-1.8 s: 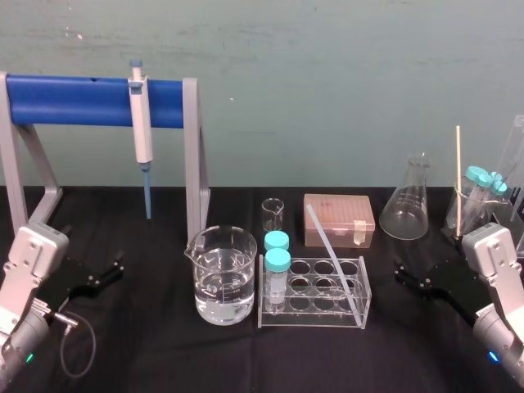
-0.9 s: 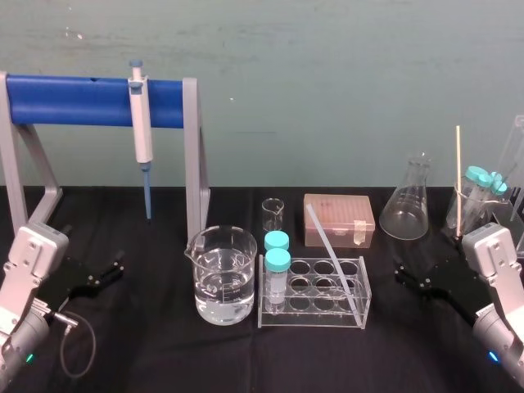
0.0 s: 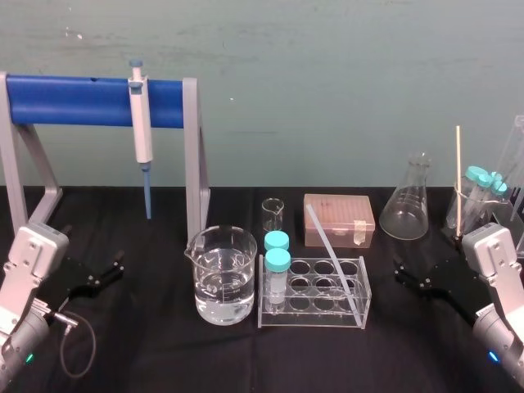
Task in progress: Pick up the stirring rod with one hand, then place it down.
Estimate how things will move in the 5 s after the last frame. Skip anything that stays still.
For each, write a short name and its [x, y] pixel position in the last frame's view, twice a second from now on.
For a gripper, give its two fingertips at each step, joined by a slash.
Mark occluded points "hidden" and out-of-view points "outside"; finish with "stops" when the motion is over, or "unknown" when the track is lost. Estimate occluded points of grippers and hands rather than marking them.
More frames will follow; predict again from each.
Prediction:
robot's right gripper: [393, 253]/[438, 230] [393, 253]/[438, 230] [393, 253]/[438, 230] [381, 241]/[425, 217] [338, 237]/[378, 206] [312, 236]/[346, 204] [305, 231]/[336, 203] [299, 231]/[328, 205] [299, 230]/[328, 205] [302, 226]/[323, 208] [311, 221]/[318, 215]

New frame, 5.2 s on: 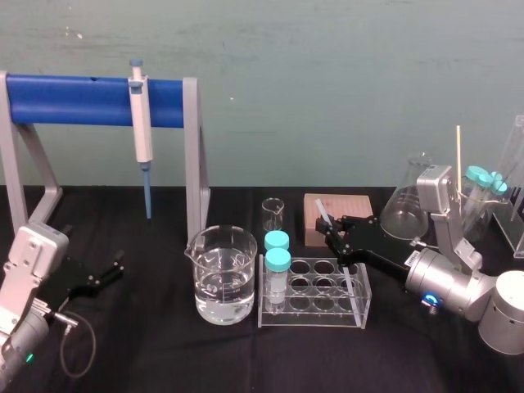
white stirring rod: [340, 262] [338, 237] [337, 213] [350, 198] [365, 193] stops
robot's right gripper: [315, 220]/[318, 217] [317, 212]/[320, 210] [317, 174]/[320, 172] [329, 143]/[333, 141] [352, 150]/[357, 148] stops

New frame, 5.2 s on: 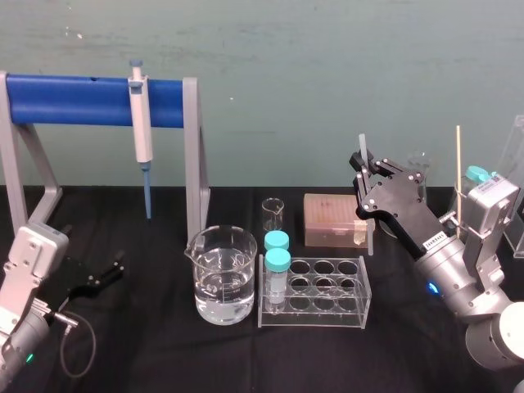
white stirring rod: [368, 195] [368, 195] [368, 195] [365, 196] [355, 203] [341, 214] [337, 219] [341, 221] [343, 225] [344, 230] [343, 237]
robot's right gripper: [353, 152]/[357, 149] [353, 152]/[357, 149] [353, 152]/[357, 149] [353, 152]/[357, 149] [341, 160]/[345, 157] [323, 171]/[327, 168] [318, 176]/[322, 173] [321, 178]/[325, 176] [324, 182]/[328, 179] [325, 187]/[329, 184] [324, 196]/[328, 194]

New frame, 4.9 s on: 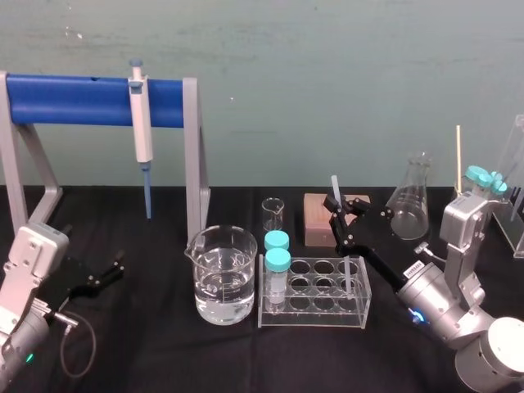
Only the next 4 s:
white stirring rod: [343, 235] [341, 245] [339, 252] [338, 257] [337, 262] stops
robot's right gripper: [325, 195]/[329, 192] [318, 205]/[322, 202] [318, 208]/[322, 206] [315, 209]/[323, 204] [304, 213]/[329, 197] [299, 217]/[336, 194] [338, 179]/[384, 160] [376, 213]/[423, 203] [374, 233]/[419, 226]

